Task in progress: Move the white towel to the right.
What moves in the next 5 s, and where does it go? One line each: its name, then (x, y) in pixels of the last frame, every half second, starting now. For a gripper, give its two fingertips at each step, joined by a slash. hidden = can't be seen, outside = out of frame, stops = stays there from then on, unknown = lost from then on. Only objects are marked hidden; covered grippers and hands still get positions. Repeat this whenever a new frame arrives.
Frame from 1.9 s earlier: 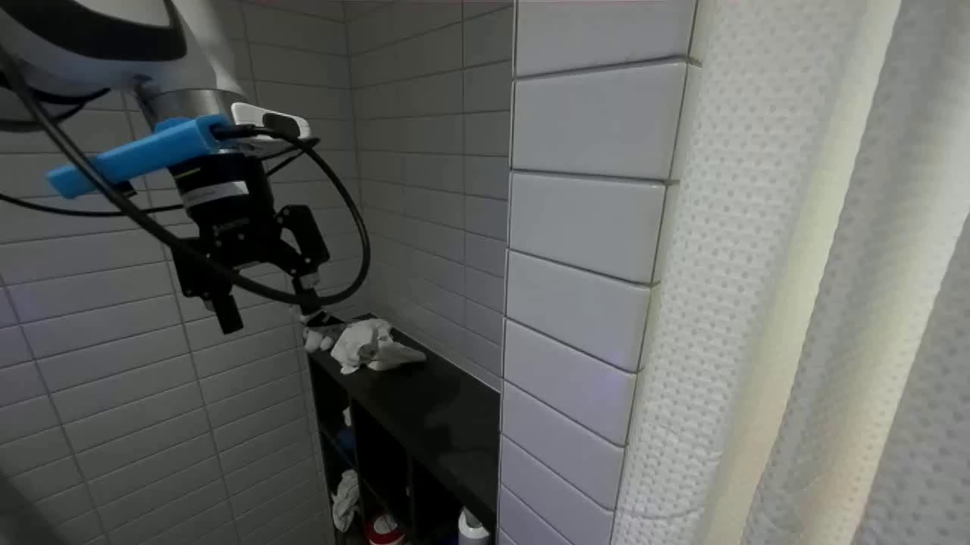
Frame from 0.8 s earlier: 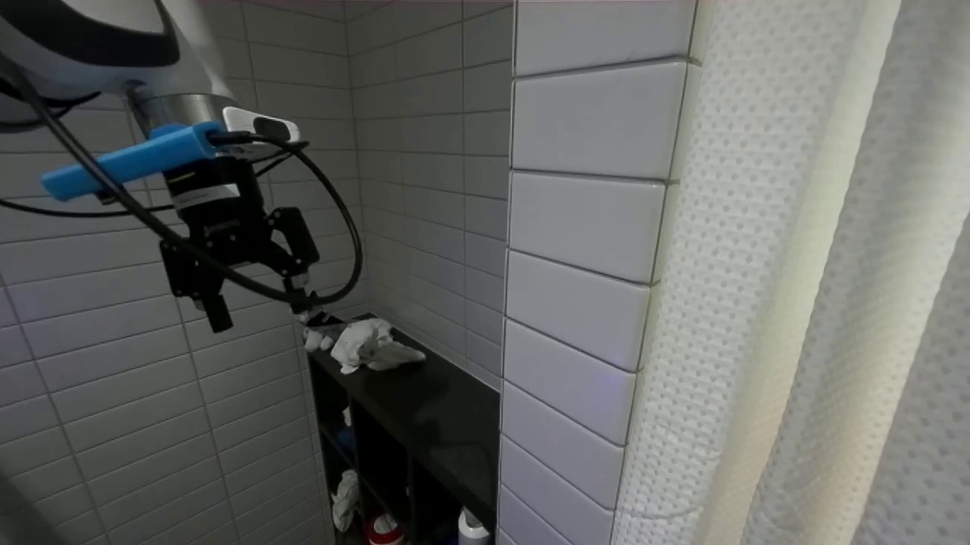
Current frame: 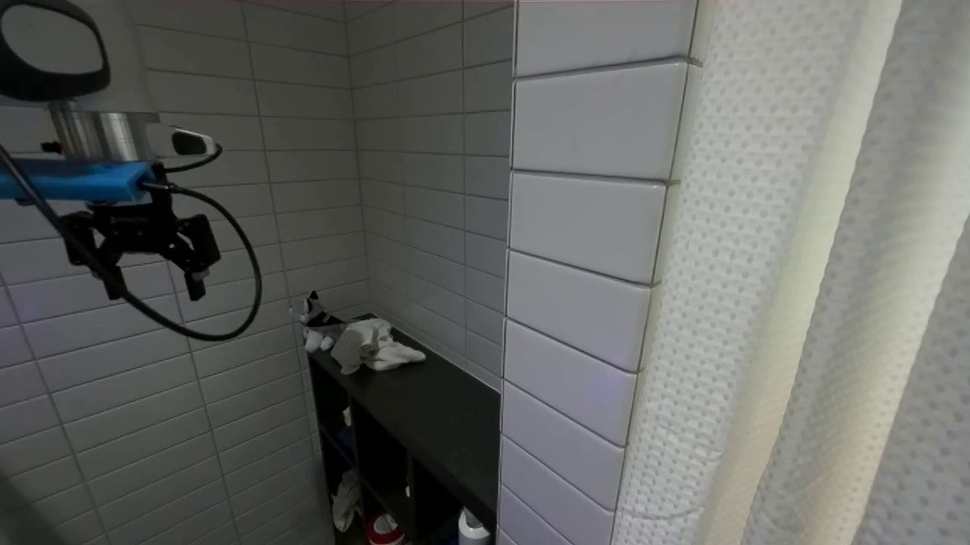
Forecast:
gripper: (199, 301)/(127, 301) (238, 255)/(183, 247) (281, 229)/(233, 221) (305, 231)/(263, 223) (324, 260)/(286, 250) (330, 284)/(294, 273) (327, 287)/(292, 276) (327, 287)/(292, 276) (327, 287)/(292, 276) (326, 284)/(291, 273) (323, 293)/(289, 281)

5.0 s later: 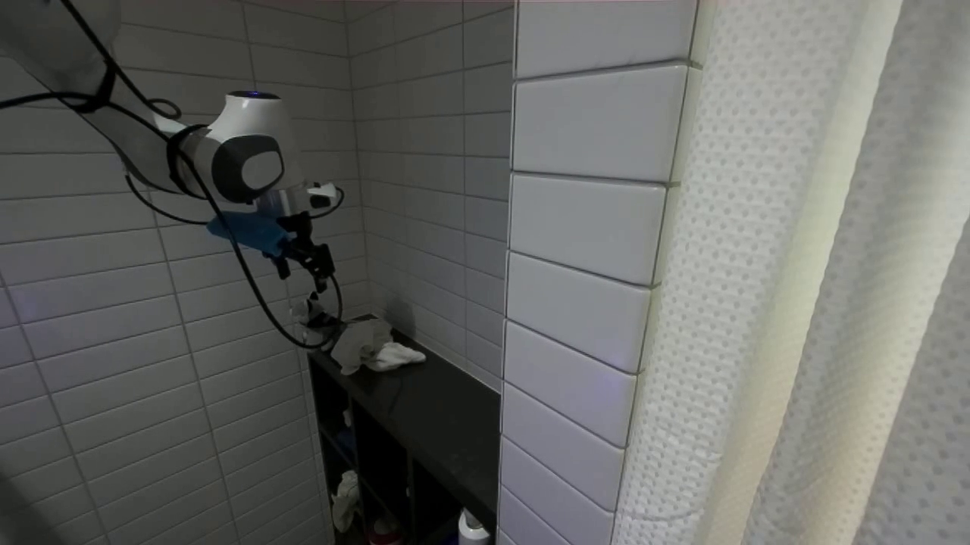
gripper: (323, 293)/(289, 281) (324, 309)/(292, 297) (345, 290)/(315, 278) (369, 302)/(341, 290) (370, 318)/(343, 305) (364, 330)/(338, 317) (357, 337)/(332, 324) (369, 337)/(347, 327) (368, 336)/(351, 328) (368, 341)/(352, 333) (369, 349)/(353, 342)

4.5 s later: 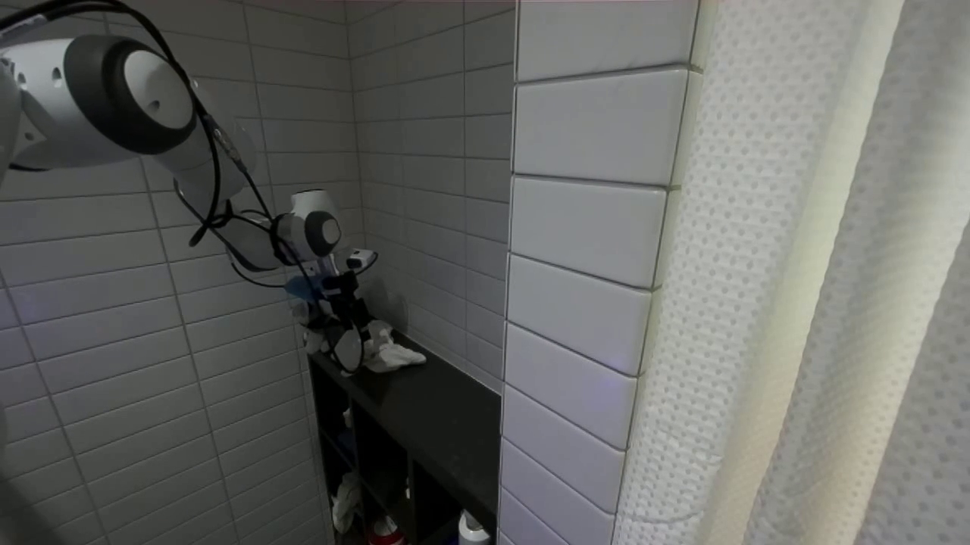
white towel: (371, 347) (372, 348) (372, 349) (372, 349) (367, 342) (358, 320) (353, 292) (343, 274) (342, 265) (355, 268) (369, 271)
gripper: (368, 341)/(352, 333) (368, 349)/(353, 342) (368, 349)/(356, 343) (363, 348)/(361, 347) (351, 332)/(350, 332) (346, 279)/(344, 279) (353, 238)/(351, 238) (333, 203)/(331, 202) (337, 196)/(335, 195) (357, 203)/(355, 202) (371, 203)/(369, 202)

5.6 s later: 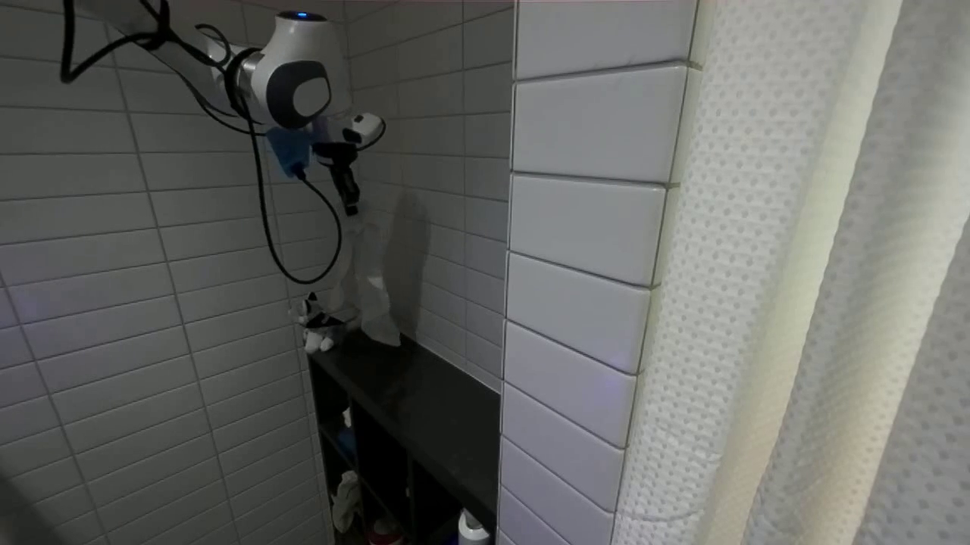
white towel: (361, 283) (336, 300) (311, 297) (302, 278) (300, 271) (300, 271) (304, 272) (312, 272) (358, 270) (386, 272) (405, 282)
gripper: (353, 216)/(351, 214) (323, 236)/(322, 234) (292, 227)/(291, 224) (276, 198)/(274, 196) (275, 198)/(274, 196) (275, 198)/(274, 196) (275, 199)/(274, 196) (300, 196)/(299, 193) (343, 192)/(342, 189) (373, 192)/(373, 189) (398, 202)/(398, 199)

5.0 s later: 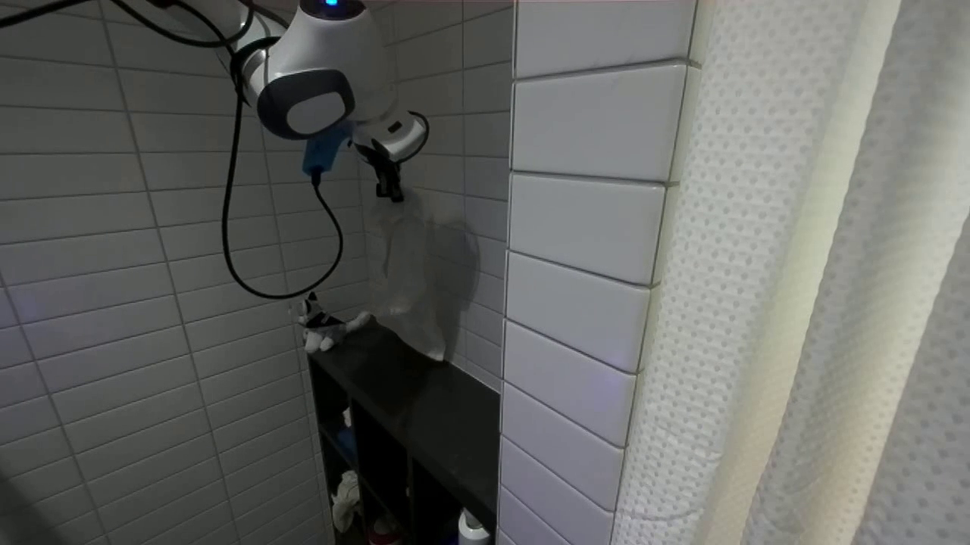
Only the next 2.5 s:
white towel: (405, 282) (416, 287) (417, 288) (416, 347) (415, 378) (415, 378)

